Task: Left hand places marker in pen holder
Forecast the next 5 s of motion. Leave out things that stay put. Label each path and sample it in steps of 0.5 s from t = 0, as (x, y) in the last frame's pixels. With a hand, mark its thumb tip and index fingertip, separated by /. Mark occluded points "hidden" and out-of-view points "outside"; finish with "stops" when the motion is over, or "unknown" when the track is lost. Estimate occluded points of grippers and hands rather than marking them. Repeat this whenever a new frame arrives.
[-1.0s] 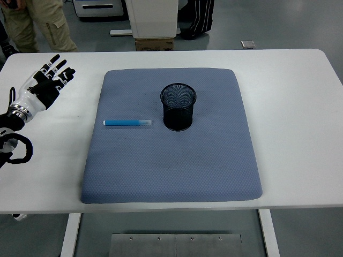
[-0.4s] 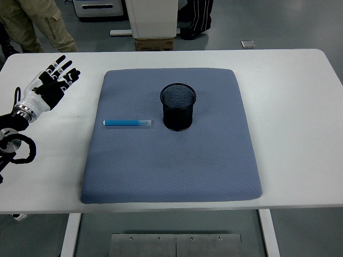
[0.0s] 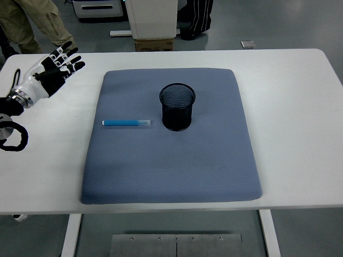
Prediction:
black and white robot hand: (84, 64)/(70, 42) (119, 94)/(125, 57) (126, 127)/(145, 90) (125, 139)/(154, 106) (115, 140)/(147, 111) (116, 141)/(148, 114) (121, 135)/(141, 122) (125, 130)/(140, 123) (128, 124)/(144, 118) (130, 129)/(145, 124) (130, 129)/(143, 125)

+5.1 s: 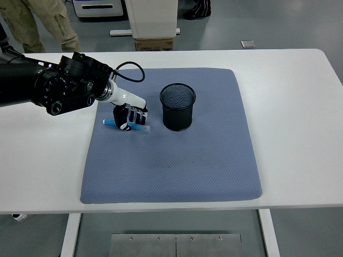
blue marker: (126, 125) (127, 124) (129, 115) (148, 91) (172, 79) (190, 84) (187, 91) (177, 109) (181, 105) stops
black and white robot hand: (130, 129)/(143, 125) (130, 128)/(140, 127) (132, 119)/(141, 118) (151, 95)/(160, 91) (175, 81)/(185, 75) (191, 86)/(202, 77) (191, 86)/(203, 68) (182, 70)/(195, 28) (139, 35)/(130, 4) (102, 46)/(82, 20) (70, 55)/(47, 36)

